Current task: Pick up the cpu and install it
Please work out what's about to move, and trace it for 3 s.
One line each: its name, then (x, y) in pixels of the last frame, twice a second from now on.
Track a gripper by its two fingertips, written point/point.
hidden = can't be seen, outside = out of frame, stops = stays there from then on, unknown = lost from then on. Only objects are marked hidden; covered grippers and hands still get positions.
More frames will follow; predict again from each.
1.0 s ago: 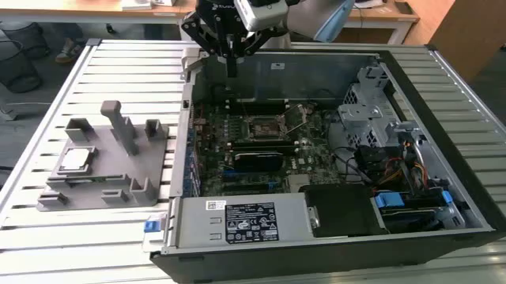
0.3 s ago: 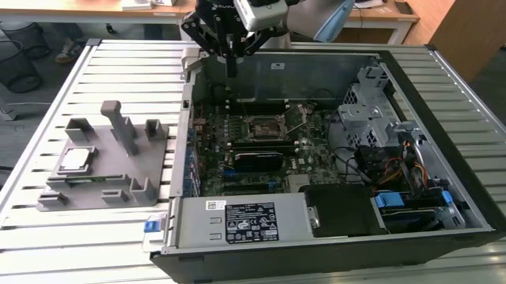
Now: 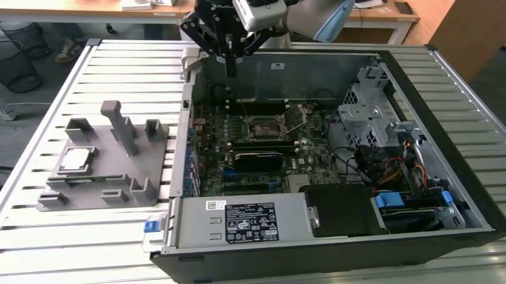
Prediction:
gripper: (232, 78)/(232, 78) (231, 78)/(230, 78) (229, 78)/(228, 78) (227, 79)/(227, 79) (225, 79)/(225, 79) stops

